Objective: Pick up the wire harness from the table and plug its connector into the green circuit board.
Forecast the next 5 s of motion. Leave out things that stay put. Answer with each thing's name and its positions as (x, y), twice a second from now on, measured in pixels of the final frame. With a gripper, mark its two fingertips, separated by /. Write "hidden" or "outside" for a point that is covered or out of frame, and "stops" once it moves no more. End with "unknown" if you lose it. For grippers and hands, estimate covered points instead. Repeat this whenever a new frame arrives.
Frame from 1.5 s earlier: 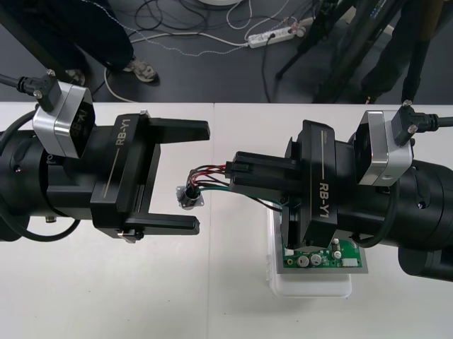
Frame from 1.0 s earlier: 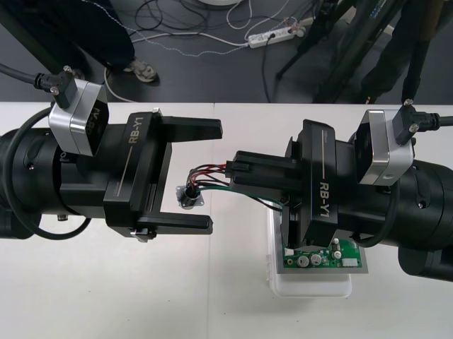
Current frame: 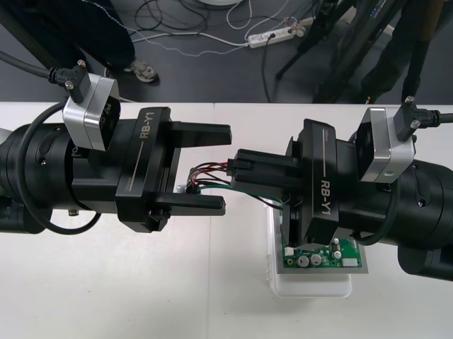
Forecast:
wire harness: (223, 186) (222, 188) (222, 189) (222, 189) (222, 189) (222, 188) (219, 185) (216, 182) (202, 181) (179, 188) (161, 199)
robot's left gripper: (219, 206)/(227, 147) (221, 186)/(224, 162) (222, 176)/(223, 171) (223, 174)/(223, 172) (223, 174)/(224, 171) (223, 174)/(224, 171) (223, 173)/(223, 170) (218, 167)/(219, 164) (199, 163)/(199, 161) (172, 172)/(173, 169) (150, 188)/(151, 186)
robot's right gripper: (233, 171)/(235, 161) (234, 171)/(235, 161) (234, 170)/(235, 160) (234, 169)/(236, 159) (233, 188)/(239, 140) (232, 208)/(242, 122) (233, 207)/(243, 122) (248, 229)/(251, 144) (278, 231)/(275, 160) (304, 215)/(302, 154) (332, 212)/(333, 155)

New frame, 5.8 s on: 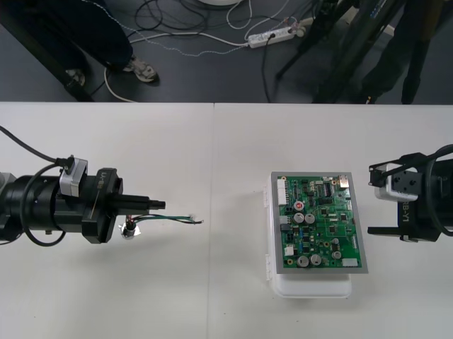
wire harness: (153, 218) (155, 227) (164, 234) (178, 238) (194, 239) (207, 238) (219, 237) (231, 237) (240, 236) (245, 235) (248, 234)
robot's left gripper: (144, 210)/(145, 208) (146, 223)/(147, 221) (158, 230)/(159, 229) (173, 236)/(173, 234) (189, 236)/(189, 235) (207, 234)/(207, 233) (221, 236)/(221, 234) (233, 235)/(233, 233) (245, 235)/(245, 233) (255, 235)/(255, 233) (258, 233)/(258, 231)
robot's right gripper: (369, 224)/(370, 171) (377, 225)/(376, 175) (380, 228)/(377, 180) (380, 232)/(376, 185) (376, 238)/(371, 191) (370, 245)/(364, 200) (367, 254)/(361, 210) (364, 255)/(358, 210) (362, 255)/(356, 210) stops

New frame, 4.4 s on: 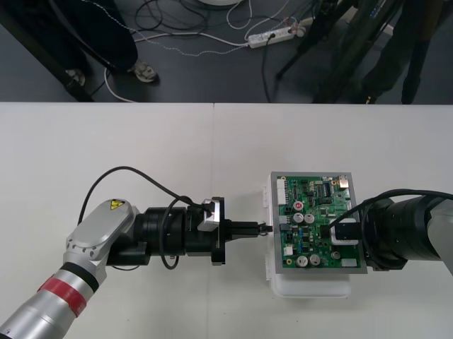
robot's left gripper: (254, 235)/(254, 233) (257, 233)/(257, 231) (260, 236)/(260, 235) (261, 237)/(261, 235) (261, 235)/(261, 234) stops

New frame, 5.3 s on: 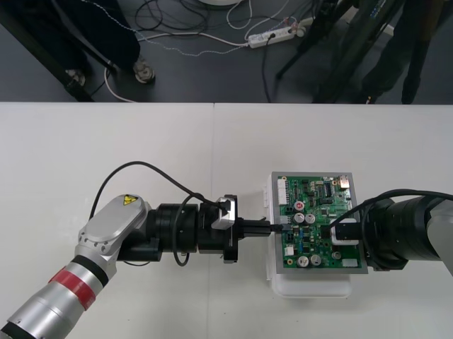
robot's left gripper: (266, 234)/(266, 233) (266, 234)/(266, 233) (266, 234)/(266, 233) (269, 234)/(269, 232) (269, 234)/(269, 232) (270, 238)/(270, 228) (274, 259)/(271, 211) (274, 259)/(271, 211) (272, 257)/(269, 209) (250, 246)/(247, 200) (201, 227)/(199, 182)
robot's right gripper: (360, 256)/(354, 210) (360, 256)/(354, 210) (360, 256)/(354, 210) (360, 256)/(354, 210) (360, 256)/(354, 210) (360, 256)/(354, 210) (360, 255)/(354, 210) (360, 256)/(354, 210) (360, 256)/(354, 210) (362, 253)/(357, 208) (376, 251)/(371, 205)

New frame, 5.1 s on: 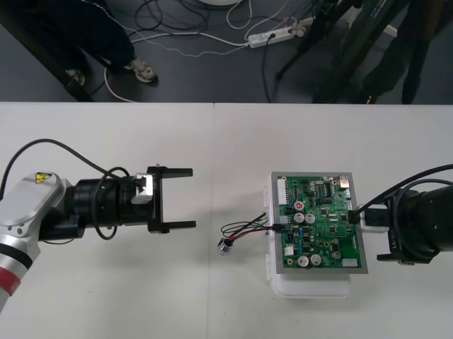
robot's left gripper: (190, 224)/(189, 178) (158, 202)/(159, 153) (138, 184)/(139, 132) (122, 183)/(128, 131) (109, 180)/(116, 125) (104, 180)/(111, 125) stops
robot's right gripper: (379, 251)/(374, 205) (377, 245)/(371, 195) (359, 238)/(353, 184) (335, 226)/(333, 169) (328, 220)/(329, 160) (326, 213)/(329, 152) (336, 212)/(337, 150) (338, 208)/(340, 149) (342, 205)/(344, 150) (346, 201)/(346, 146) (346, 202)/(345, 146)

